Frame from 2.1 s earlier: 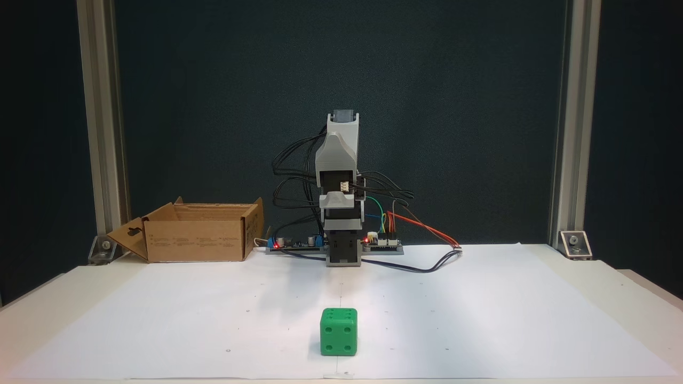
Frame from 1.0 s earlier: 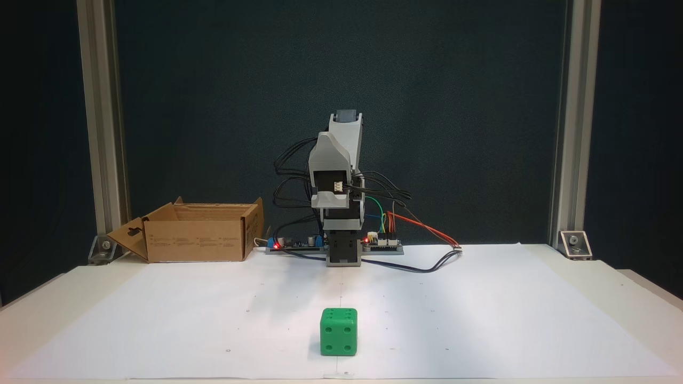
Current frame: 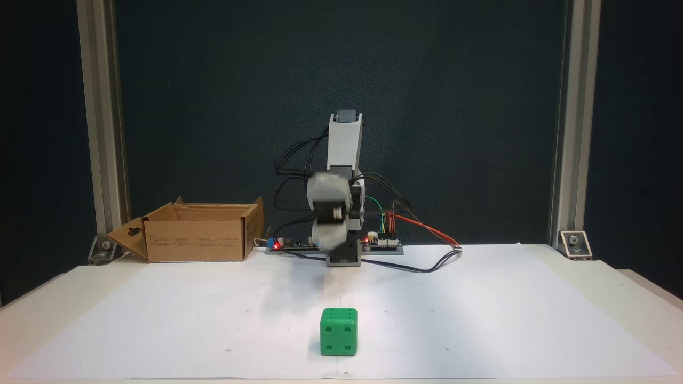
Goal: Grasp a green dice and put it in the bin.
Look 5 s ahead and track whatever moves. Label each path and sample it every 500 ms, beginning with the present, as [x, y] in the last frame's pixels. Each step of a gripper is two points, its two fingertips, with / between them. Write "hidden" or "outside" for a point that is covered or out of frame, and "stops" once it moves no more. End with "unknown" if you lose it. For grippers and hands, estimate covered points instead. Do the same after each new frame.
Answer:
gripper: [330, 132]/[329, 177] [321, 109]/[322, 160] [337, 158]/[341, 193] [332, 148]/[338, 180] [328, 193]/[336, 215] [327, 246]/[336, 256] [329, 267]/[337, 275] [342, 276]/[348, 282] [342, 297]/[348, 299] [342, 317]/[348, 314] [335, 350]/[342, 340]

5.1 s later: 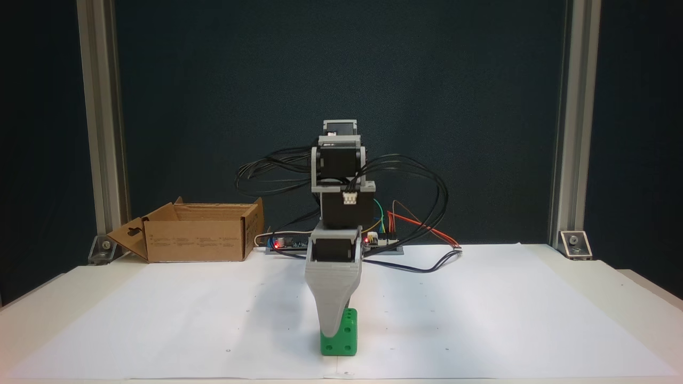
green dice: [338, 332] [338, 332] [338, 332] [338, 307] [330, 201] [245, 181] [206, 195] hidden hidden hidden hidden
gripper: [333, 351]/[341, 341] [328, 376]/[337, 360] [331, 383]/[337, 374] [331, 361]/[336, 355] [321, 205]/[326, 215] [169, 164]/[188, 175] [161, 187]/[177, 193] [159, 207]/[182, 214] [131, 127]/[162, 150] [189, 60]/[218, 108] [319, 88]/[327, 139]

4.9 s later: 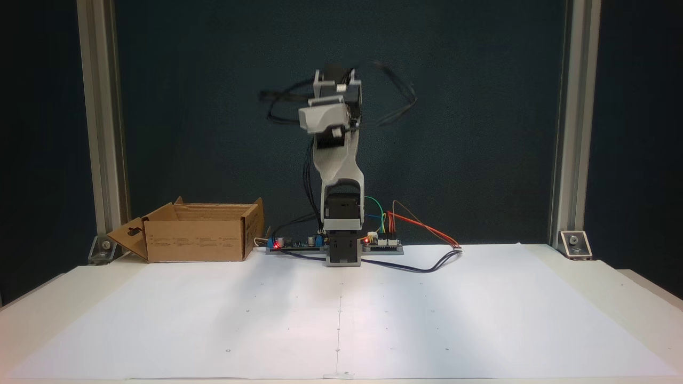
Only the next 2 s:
gripper: [317, 79]/[326, 130] [323, 124]/[330, 174] [327, 136]/[332, 184] [329, 106]/[331, 147] [331, 114]/[333, 152]

